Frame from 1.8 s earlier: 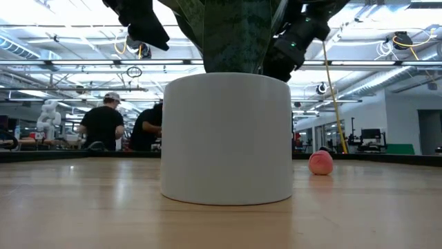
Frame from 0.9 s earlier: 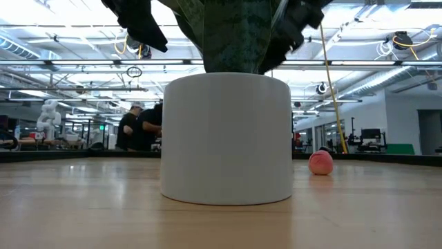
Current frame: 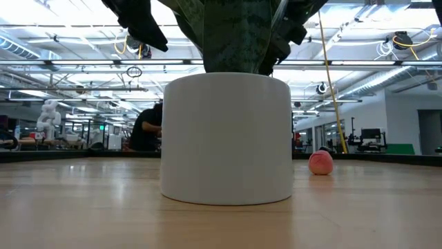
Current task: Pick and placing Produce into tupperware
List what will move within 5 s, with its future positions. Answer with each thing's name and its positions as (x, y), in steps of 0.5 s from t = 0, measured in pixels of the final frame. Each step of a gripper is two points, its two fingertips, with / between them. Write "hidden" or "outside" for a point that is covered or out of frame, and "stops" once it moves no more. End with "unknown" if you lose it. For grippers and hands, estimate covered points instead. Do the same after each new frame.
robot's right gripper: (228, 96)/(221, 103) (223, 91)/(215, 100) (223, 96)/(216, 104) (223, 108)/(216, 114) (227, 114)/(219, 120) (227, 118)/(219, 124) (227, 122)/(220, 126) (229, 124)/(221, 127) (231, 124)/(221, 128) (229, 122)/(218, 126) (230, 109)/(221, 112)

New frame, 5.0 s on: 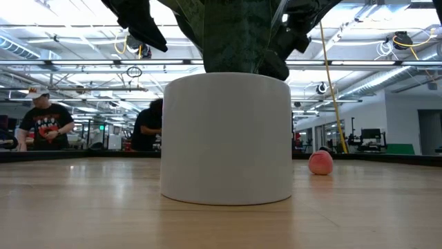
robot's right gripper: (230, 109)/(221, 112) (267, 89)/(259, 89) (317, 77)/(310, 86) (350, 109)/(332, 124) (333, 125)/(320, 140) (329, 148)/(317, 159) (324, 152)/(313, 162) (323, 153)/(312, 164) (324, 161)/(314, 170) (324, 164)/(318, 169) (323, 164)/(319, 168)

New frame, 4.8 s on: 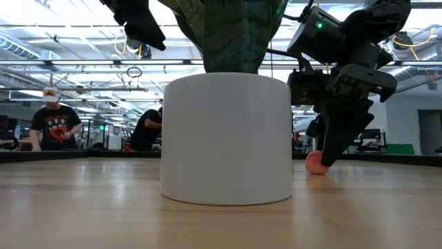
pink peach: (318, 163) (315, 144) (313, 125) (311, 107) hidden hidden hidden hidden hidden hidden hidden
robot's right gripper: (323, 164)/(319, 168) (324, 165)/(319, 169) (331, 151)/(326, 155) (316, 109)/(312, 115) (279, 100)/(277, 103) (269, 125)/(267, 128) (269, 124)/(266, 127) (269, 125)/(266, 127) (269, 124)/(266, 127) (268, 124)/(265, 126) (264, 134)/(260, 136)

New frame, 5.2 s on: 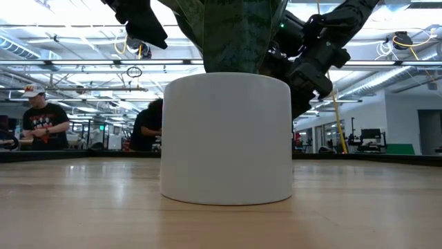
robot's left gripper: (167, 48)/(166, 39) (167, 48)/(166, 39) (165, 50)/(164, 41) (166, 51)/(165, 44) (161, 57)/(159, 49) (144, 72)/(143, 64) (143, 97)/(143, 89) (137, 94)/(135, 84) (120, 86)/(115, 73) (114, 79)/(108, 65) (113, 79)/(110, 66)
robot's right gripper: (265, 134)/(259, 136) (263, 129)/(256, 132) (265, 109)/(259, 109) (290, 83)/(286, 82) (311, 57)/(309, 59) (314, 60)/(312, 65) (314, 71)/(312, 77) (324, 53)/(320, 62) (330, 51)/(325, 60) (332, 60)/(327, 69) (336, 56)/(329, 65)

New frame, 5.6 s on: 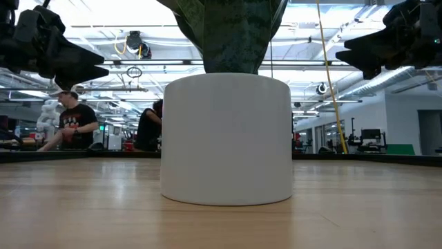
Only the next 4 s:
robot's left gripper: (110, 73)/(105, 61) (105, 68)/(100, 57) (109, 70)/(105, 59) (114, 65)/(107, 52) stops
robot's right gripper: (344, 45)/(337, 54) (342, 51)/(336, 59) (342, 51)/(336, 59) (343, 60)/(336, 67) (344, 67)/(337, 74) stops

